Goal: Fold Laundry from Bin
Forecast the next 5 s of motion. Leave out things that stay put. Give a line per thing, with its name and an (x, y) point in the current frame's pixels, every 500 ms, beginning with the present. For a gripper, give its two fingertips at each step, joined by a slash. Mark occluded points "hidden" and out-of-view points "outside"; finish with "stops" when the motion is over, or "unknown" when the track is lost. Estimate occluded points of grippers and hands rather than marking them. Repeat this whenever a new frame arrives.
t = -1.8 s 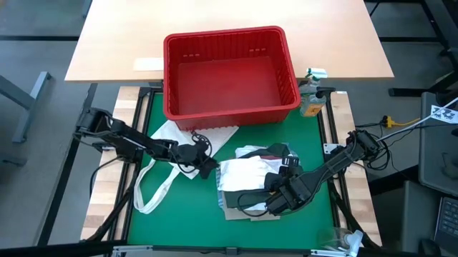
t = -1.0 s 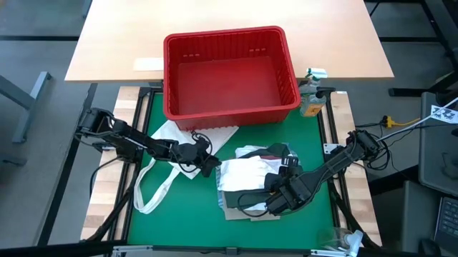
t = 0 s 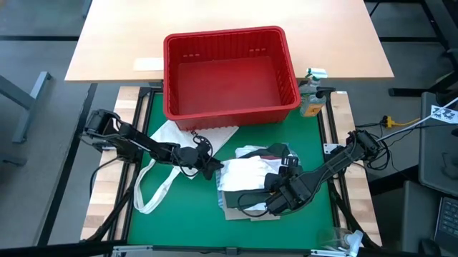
white cloth: (255, 173) (255, 173) (254, 173) (255, 173) (261, 173) (265, 173) stops
robot's left gripper: (222, 163)/(224, 166) (223, 165)/(224, 168) (223, 168)/(223, 168) (224, 169)/(224, 169) (242, 165)/(242, 165) (264, 167)/(264, 167) (266, 163)/(267, 165) (267, 158)/(267, 164) (256, 187)/(255, 192) (252, 191)/(251, 195) (252, 191)/(251, 194)
robot's right gripper: (280, 181)/(281, 173) (280, 180)/(281, 173) (280, 180)/(281, 173) (275, 180)/(277, 171) (275, 179)/(276, 171) (279, 182)/(280, 173) (278, 185)/(279, 176) (271, 188)/(272, 179) (264, 185)/(265, 176) (266, 182)/(268, 175) (274, 180)/(275, 172)

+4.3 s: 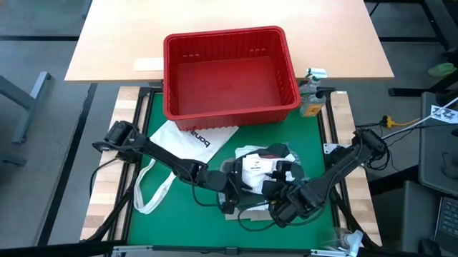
white cloth: (266, 173) (266, 173) (266, 173) (266, 173) (266, 173) (266, 173) (266, 173) (267, 173) (265, 173) (260, 173) (255, 174)
robot's left gripper: (253, 190)/(252, 194) (252, 191)/(251, 194) (251, 191)/(251, 194) (252, 191)/(251, 194) (252, 191)/(251, 194) (252, 191)/(251, 194) (252, 191)/(251, 194) (252, 191)/(251, 194) (253, 185)/(253, 188) (254, 180)/(254, 183) (246, 180)/(246, 183)
robot's right gripper: (265, 183)/(266, 175) (268, 181)/(269, 173) (284, 185)/(285, 177) (292, 192)/(293, 184) (298, 184)/(301, 176) (294, 183)/(296, 175) (292, 182)/(294, 175) (293, 181)/(293, 180) (291, 178)/(291, 177) (266, 175)/(266, 175) (252, 184)/(252, 184)

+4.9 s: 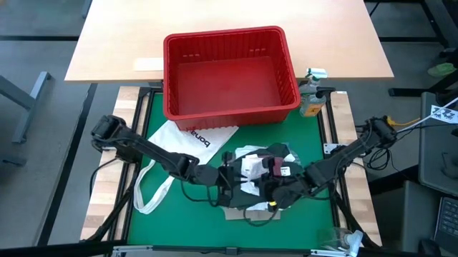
robot's left gripper: (249, 178)/(248, 180) (249, 173)/(249, 176) (252, 166)/(252, 168) (252, 167)/(252, 169) (254, 177)/(254, 180) (252, 185)/(252, 187) (253, 182)/(253, 185) (253, 169)/(253, 171) (246, 164)/(246, 167) (242, 164)/(243, 167) (237, 160)/(239, 167)
robot's right gripper: (252, 184)/(252, 183) (251, 186)/(251, 186) (251, 186)/(251, 183) (251, 185)/(250, 177) (255, 174)/(256, 167) (259, 169)/(261, 162) (256, 169)/(258, 162) (260, 182)/(260, 175) (261, 187)/(262, 180) (265, 186)/(266, 178) (273, 180)/(274, 173)

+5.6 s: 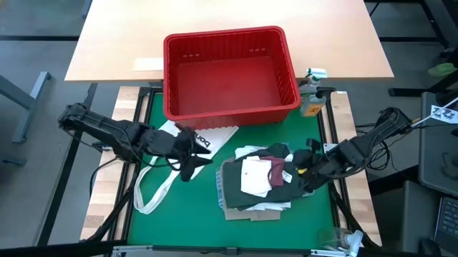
white cloth: (255, 177) (255, 177) (255, 177) (255, 177) (255, 177) (253, 178) (246, 180) (229, 183) stops
maroon folded cloth: (270, 171) (270, 171) (270, 171) (270, 171) (270, 171) (268, 172) (261, 173) (246, 176) stops
stack of folded clothes: (260, 182) (260, 182) (260, 182) (260, 182) (260, 182) (258, 183) (253, 185) (238, 188) stops
robot's left gripper: (214, 153)/(215, 162) (198, 170)/(203, 175) (210, 181)/(216, 183) (215, 184)/(221, 186) (218, 178)/(223, 180) (220, 181)/(220, 181) (210, 190)/(210, 190) (193, 185)/(193, 185) stops
robot's right gripper: (291, 171)/(292, 164) (298, 165)/(300, 158) (298, 165)/(300, 158) (298, 165)/(300, 158) (298, 165)/(300, 158) (299, 165)/(301, 158) (308, 162)/(311, 156) (299, 169)/(303, 165) (283, 175)/(286, 172) (279, 176)/(282, 172) (278, 174)/(282, 170)

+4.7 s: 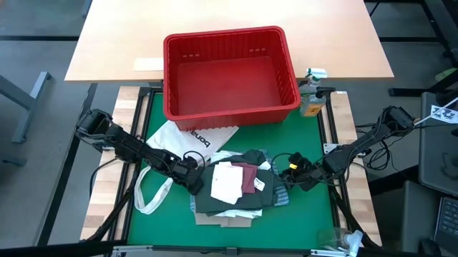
robot's right gripper: (279, 176)/(282, 173) (278, 175)/(283, 170) (289, 179)/(295, 173) (283, 179)/(288, 176) (277, 179)/(282, 176) (271, 183)/(275, 180) (264, 186)/(269, 182) (259, 187)/(265, 184) (260, 184)/(261, 183) (257, 179)/(258, 179) (256, 182)/(259, 180)

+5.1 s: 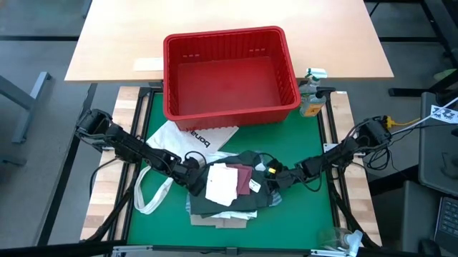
robot's right gripper: (257, 185)/(260, 183) (264, 178)/(267, 176) (274, 171)/(278, 168) (277, 183)/(279, 180) (282, 211)/(282, 206) (282, 216)/(282, 210) (271, 198)/(273, 193) (263, 195)/(264, 190) (263, 196)/(264, 191) (275, 210)/(276, 206) (285, 198)/(287, 194)

